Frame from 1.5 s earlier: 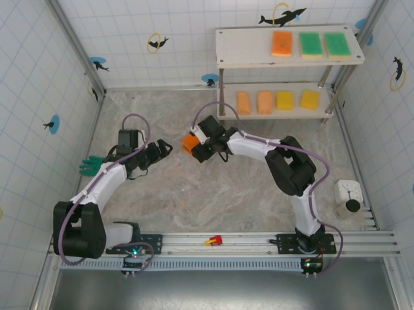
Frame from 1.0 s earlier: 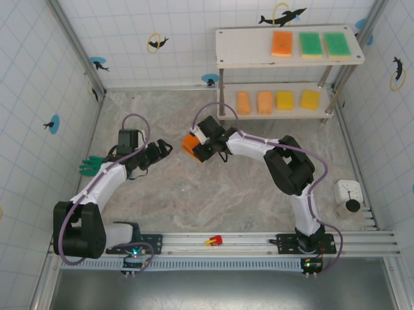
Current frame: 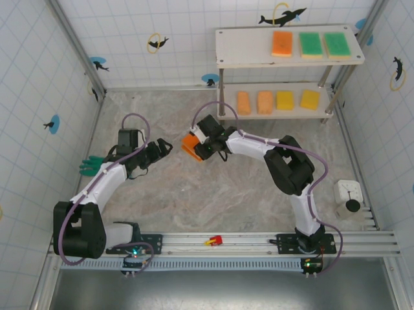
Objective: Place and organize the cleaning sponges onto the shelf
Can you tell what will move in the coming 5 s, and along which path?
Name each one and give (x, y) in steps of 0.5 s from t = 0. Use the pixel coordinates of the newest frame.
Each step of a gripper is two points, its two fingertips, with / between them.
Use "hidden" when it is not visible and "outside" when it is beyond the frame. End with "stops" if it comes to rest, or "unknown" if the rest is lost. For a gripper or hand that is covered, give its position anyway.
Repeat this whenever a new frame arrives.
orange sponge: (196, 145) (195, 146) (195, 146) (196, 144) (199, 140) (201, 121) (210, 93) (231, 68) (253, 43) (259, 35) (261, 34)
robot's right gripper: (197, 153)/(206, 145) (195, 156)/(207, 145) (195, 156)/(207, 145) (196, 155)/(206, 146) (198, 153)/(207, 144) (204, 132)/(215, 123) (206, 106)/(218, 96) (223, 84)/(238, 76) (245, 61)/(262, 58) (250, 48)/(267, 48) (251, 50)/(268, 51)

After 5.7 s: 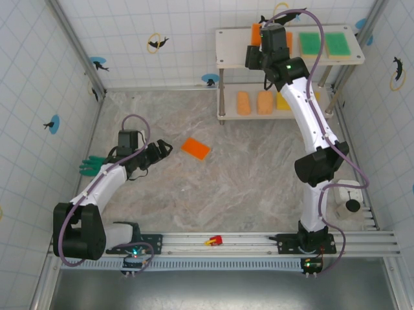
orange sponge: (261, 36) (259, 46) stops
robot's right gripper: (251, 53)/(269, 54) (251, 55)/(270, 55) (250, 54)/(271, 54) (250, 54)/(272, 53) (256, 41)/(282, 39) (237, 88)/(260, 73) (210, 137)/(225, 119) (197, 156)/(210, 141) (193, 158)/(206, 144) (194, 157)/(206, 143) (196, 161)/(207, 147)

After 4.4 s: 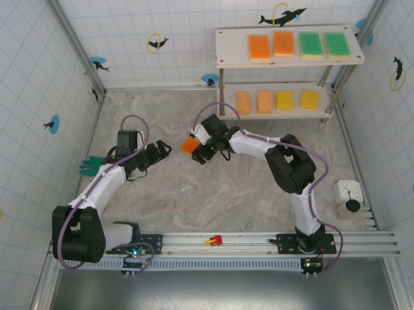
orange sponge: (195, 149) (195, 148) (194, 147) (193, 147) (192, 127) (194, 104) (210, 72) (227, 43) (237, 29) (236, 29) (236, 34)
robot's right gripper: (194, 158)/(206, 143) (195, 160)/(207, 146) (197, 160)/(207, 148) (198, 156)/(205, 148) (198, 149)/(206, 142) (194, 119)/(204, 111) (203, 90)/(215, 84) (223, 61)/(238, 59) (230, 41)/(246, 42) (228, 46)/(245, 46) (227, 50)/(244, 51)

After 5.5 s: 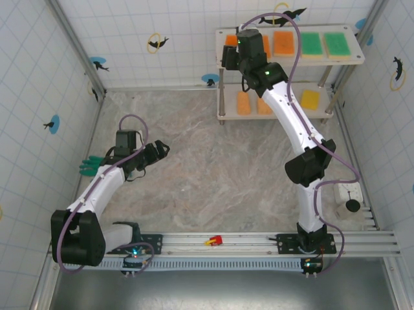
robot's left gripper: (151, 158)/(168, 148) (151, 158)/(168, 148) (151, 155)/(167, 146) (138, 133)/(158, 126) (123, 116)/(146, 111) (120, 121)/(143, 116) (123, 122)/(146, 118) (125, 129)/(148, 127) (128, 135)/(151, 134) (129, 137)/(152, 138) (124, 142)/(146, 140)
robot's right gripper: (226, 50)/(245, 51) (226, 51)/(245, 51) (225, 53)/(245, 50) (246, 51)/(269, 44) (267, 112)/(288, 107) (268, 135)/(288, 131) (275, 133)/(296, 130) (278, 135)/(300, 132) (281, 140)/(305, 139) (289, 137)/(311, 138) (290, 136)/(312, 139)

